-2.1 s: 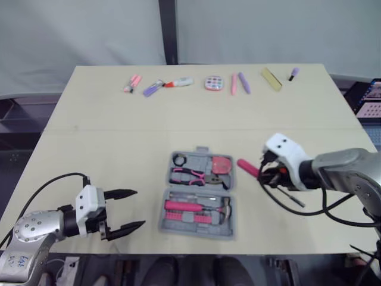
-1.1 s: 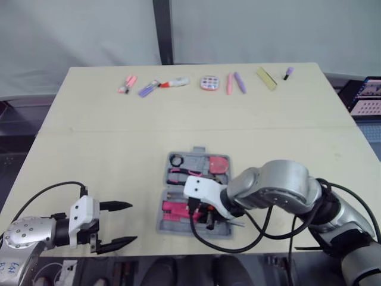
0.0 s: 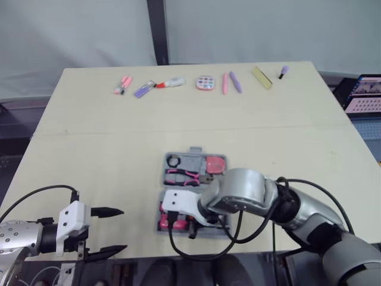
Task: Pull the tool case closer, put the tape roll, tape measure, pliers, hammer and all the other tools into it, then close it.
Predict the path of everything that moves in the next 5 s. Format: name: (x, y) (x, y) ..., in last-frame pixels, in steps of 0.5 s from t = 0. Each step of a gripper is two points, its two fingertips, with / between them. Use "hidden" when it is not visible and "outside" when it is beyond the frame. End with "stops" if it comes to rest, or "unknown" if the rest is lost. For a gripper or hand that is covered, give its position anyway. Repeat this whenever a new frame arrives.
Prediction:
left gripper: (124, 212)/(127, 246) (124, 211)/(127, 245) (123, 208)/(127, 242) (123, 206)/(128, 239) (122, 205)/(128, 238) (123, 203)/(129, 237) (124, 203)/(130, 236) stops
right gripper: (190, 222)/(189, 229) (188, 223)/(187, 230) (188, 223)/(186, 230) (187, 222)/(185, 231) (184, 219)/(182, 237) (178, 218)/(177, 228) (173, 219)/(173, 221) (179, 223)/(179, 225) stops

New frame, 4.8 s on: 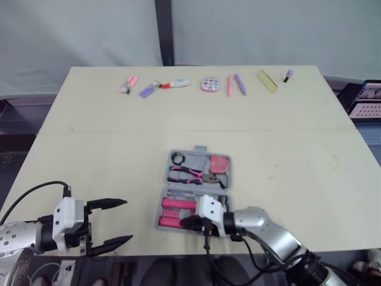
pink-handled screwdriver: (190, 225) (190, 225) (191, 225) (191, 226) (192, 226) (193, 225) (194, 225) (194, 225) (195, 226) (196, 227) (197, 231)
grey tool case: (196, 192) (196, 192) (197, 193) (197, 193) (198, 194) (200, 194) (201, 194) (201, 194) (201, 195) (202, 195) (203, 198)
pink-handled hammer: (196, 206) (196, 206) (197, 206) (197, 206) (198, 206) (199, 206) (200, 206) (200, 206) (201, 207) (201, 208) (202, 211)
clear tester screwdriver: (190, 195) (190, 195) (191, 195) (191, 195) (192, 195) (193, 195) (194, 195) (194, 196) (195, 196) (196, 197) (197, 200)
left gripper: (127, 201)/(133, 236) (125, 203)/(130, 237) (126, 200)/(132, 233) (128, 198)/(134, 230) (129, 196)/(136, 226) (131, 194)/(140, 222) (140, 190)/(147, 208) (157, 184)/(157, 186) (164, 184)/(164, 186) (171, 185)/(171, 186) (175, 188)/(175, 190)
right gripper: (179, 222)/(179, 224) (179, 222)/(179, 224) (187, 214)/(187, 216) (196, 205)/(196, 208) (209, 201)/(208, 206) (241, 209)/(233, 227) (256, 207)/(249, 225) (248, 193)/(248, 195) (242, 193)/(242, 195) (236, 193)/(236, 195) (232, 195)/(232, 197)

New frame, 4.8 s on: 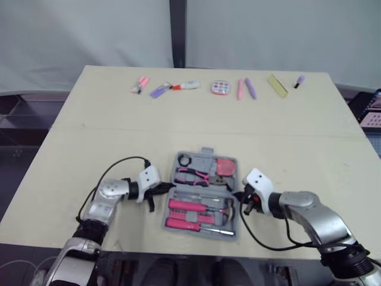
pink-handled screwdriver: (196, 227) (198, 236) (200, 245) stops
grey tool case: (202, 195) (203, 203) (204, 210) stops
black tape roll: (185, 160) (183, 166) (181, 172) stops
pink tape measure: (226, 167) (225, 172) (224, 177) stops
pink and black pliers: (200, 178) (199, 185) (199, 191) stops
pink-handled hammer: (202, 208) (203, 216) (204, 224) stops
clear tester screwdriver: (196, 197) (197, 205) (197, 212) stops
left gripper: (176, 185)/(176, 187) (175, 193)/(175, 195) (175, 201)/(174, 203) (174, 203)/(174, 204) (175, 204)/(174, 205) (170, 202)/(169, 204) (154, 200)/(154, 204) (167, 214)/(170, 231) (175, 215)/(179, 241) (178, 229)/(178, 232) (179, 234)/(179, 236)
right gripper: (232, 193)/(232, 195) (233, 199)/(233, 201) (233, 204)/(233, 206) (232, 204)/(232, 206) (233, 205)/(233, 207) (241, 205)/(241, 206) (252, 196)/(252, 197) (248, 183)/(246, 187) (243, 176)/(231, 185) (239, 173)/(228, 179) (229, 176)/(224, 175)

